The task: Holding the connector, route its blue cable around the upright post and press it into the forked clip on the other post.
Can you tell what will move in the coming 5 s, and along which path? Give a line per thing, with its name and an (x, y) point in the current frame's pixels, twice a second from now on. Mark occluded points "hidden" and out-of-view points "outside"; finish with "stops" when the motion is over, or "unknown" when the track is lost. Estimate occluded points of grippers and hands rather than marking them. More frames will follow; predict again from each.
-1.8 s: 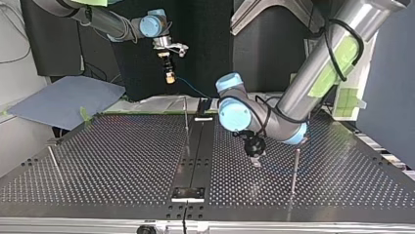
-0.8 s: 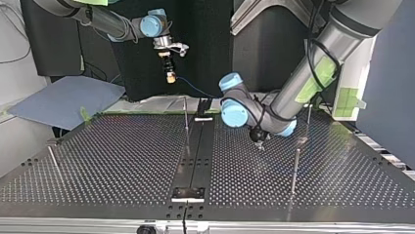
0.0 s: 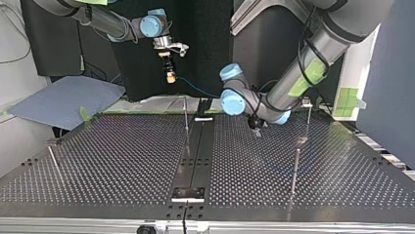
robot's left gripper: (260, 130) (253, 117) (242, 110) (232, 107) (221, 104) (215, 102) (207, 99) (208, 99) (204, 98) stops

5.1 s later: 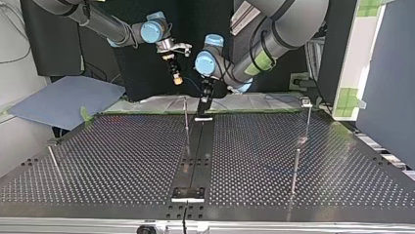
robot's right gripper: (179, 80) (178, 80) (174, 83) (168, 87) (164, 90) (161, 92) (159, 94) stops

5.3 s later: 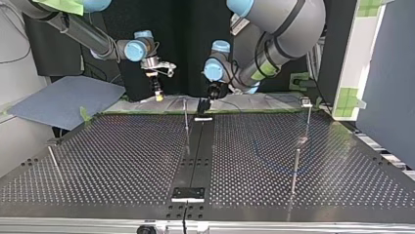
thin blue cable with connector: (253, 137) (255, 138) (254, 138) (252, 137) (251, 137) (249, 137) (247, 137) (245, 137) (243, 138) stops
robot's left gripper: (212, 102) (216, 105) (216, 104) (218, 104) (215, 106) (213, 106) (213, 110) (214, 115) (214, 118) (213, 121) (212, 122)
robot's right gripper: (160, 97) (167, 96) (164, 95) (158, 96) (154, 97) (149, 99) (147, 102) (143, 106) (141, 113) (139, 117) (139, 119)

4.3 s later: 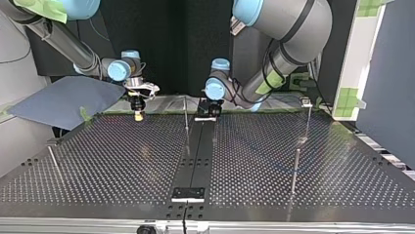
robot's left gripper: (213, 119) (212, 122) (212, 122) (211, 120) (208, 110) (204, 105) (200, 86) (188, 72) (192, 76) (196, 77) (199, 78)
robot's right gripper: (140, 116) (139, 119) (138, 119) (139, 119) (140, 117) (146, 110) (148, 108) stops

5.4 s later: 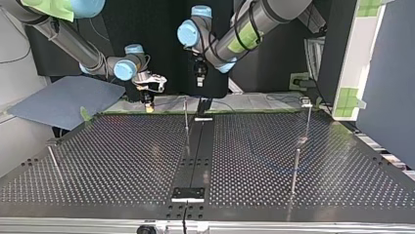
thin blue cable with connector: (249, 138) (247, 137) (243, 136) (240, 135) (239, 135) (239, 134) (241, 135) (251, 137) stops
robot's right gripper: (150, 107) (146, 104) (140, 103) (135, 101) (134, 100) (134, 101) (138, 100) (156, 98) (162, 95) (163, 92) (158, 93)

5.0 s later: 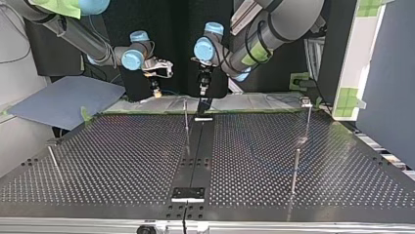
robot's left gripper: (202, 90) (202, 91) (201, 92) (200, 94) (199, 97) (204, 100) (204, 97) (205, 100) stops
robot's right gripper: (158, 93) (163, 92) (166, 92) stops

